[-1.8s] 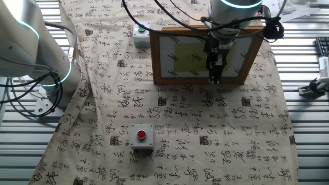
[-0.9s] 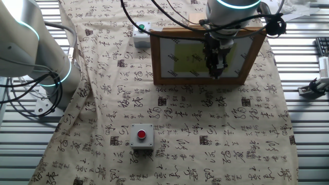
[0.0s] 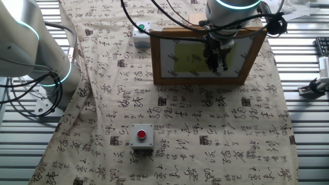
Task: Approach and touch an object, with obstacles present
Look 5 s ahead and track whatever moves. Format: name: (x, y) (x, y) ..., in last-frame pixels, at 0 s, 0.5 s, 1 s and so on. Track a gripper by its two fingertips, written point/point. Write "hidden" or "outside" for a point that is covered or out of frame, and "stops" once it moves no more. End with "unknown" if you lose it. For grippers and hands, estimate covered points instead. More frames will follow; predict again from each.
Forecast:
gripper: (210, 68)/(210, 68) (208, 68)/(208, 68) (209, 69)/(209, 69) (206, 68)/(206, 68) (207, 67)/(207, 67) (207, 67)/(207, 67) (206, 81)/(206, 81) (206, 104)/(206, 104) (216, 105)/(216, 105) (222, 104)/(222, 104) (220, 105)/(220, 105)

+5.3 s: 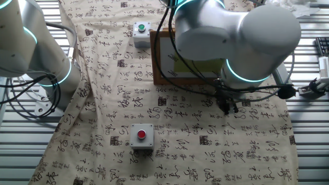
gripper: (219, 104)/(219, 104) (220, 104)/(220, 104) (220, 104)/(220, 104) (244, 111)/(244, 111) (270, 112)/(270, 112) (273, 103)/(273, 103) (275, 96)/(275, 96) (277, 85)/(277, 85) (277, 70)/(277, 70) (277, 59)/(277, 59) (275, 52)/(275, 52)

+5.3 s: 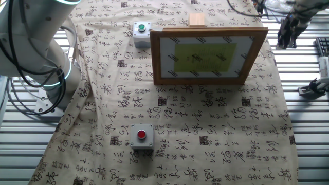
gripper: (278, 48)/(278, 48) (279, 45)/(279, 45) (279, 45)/(279, 45) (279, 45)/(279, 45) (279, 45)/(279, 45) (280, 45)/(280, 45) (279, 42)/(279, 42) (273, 34)/(273, 34) (266, 29)/(266, 29) (248, 26)/(248, 26) (234, 23)/(234, 23)

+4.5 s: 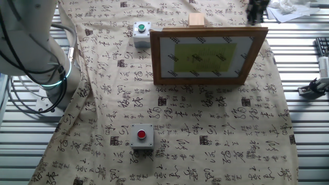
gripper: (248, 26)/(248, 26) (234, 23)/(234, 23) (217, 25)/(217, 25) (204, 28)/(204, 28) (203, 29)/(203, 29) (202, 29)/(202, 29) (202, 30)/(202, 30) stops

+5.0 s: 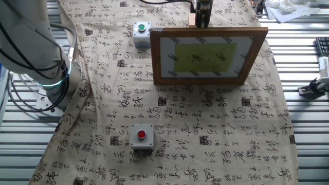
gripper: (200, 32)/(200, 32) (200, 32)/(200, 32) (201, 31)/(201, 31) (202, 30)/(202, 30) (202, 30)/(202, 30) (203, 29)/(203, 29) (203, 30)/(203, 30) (205, 32)/(205, 32) (206, 31)/(206, 31) (209, 29)/(209, 29) (216, 22)/(216, 22)

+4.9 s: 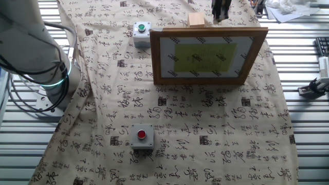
gripper: (216, 23)/(216, 23) (217, 15)/(217, 15) (213, 14)/(213, 14) (214, 14)/(214, 14) (214, 12)/(214, 12) (213, 12)/(213, 12) (214, 12)/(214, 12) (214, 12)/(214, 12) (217, 10)/(217, 10) (220, 17)/(220, 17) (222, 34)/(222, 34)

